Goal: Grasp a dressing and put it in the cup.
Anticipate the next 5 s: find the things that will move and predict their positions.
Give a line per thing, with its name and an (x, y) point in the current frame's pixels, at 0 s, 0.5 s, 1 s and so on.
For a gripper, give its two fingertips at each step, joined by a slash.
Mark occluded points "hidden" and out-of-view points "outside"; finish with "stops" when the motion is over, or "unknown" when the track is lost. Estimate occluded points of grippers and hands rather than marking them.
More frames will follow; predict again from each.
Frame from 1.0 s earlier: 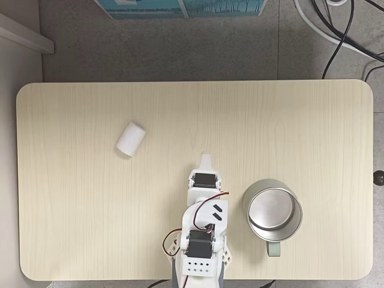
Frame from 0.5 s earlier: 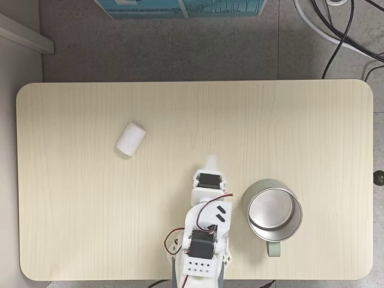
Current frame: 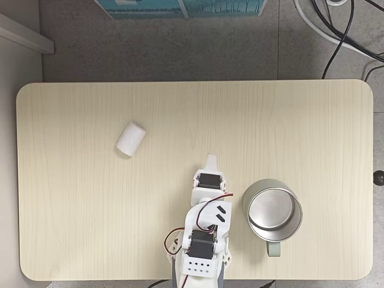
white gauze roll: (131, 139) (131, 139) (131, 139) (131, 139) hidden hidden hidden hidden (235, 149) (298, 215) (286, 217)
white robot gripper: (212, 154)/(211, 157) (205, 157)/(205, 164) (182, 158)/(188, 160) (142, 140)/(149, 146) (132, 134)/(146, 151) (126, 135)/(141, 149) (124, 137)/(137, 149) (154, 138)/(163, 153) (229, 139)/(232, 156) (296, 204)/(292, 221) (286, 206)/(280, 224)

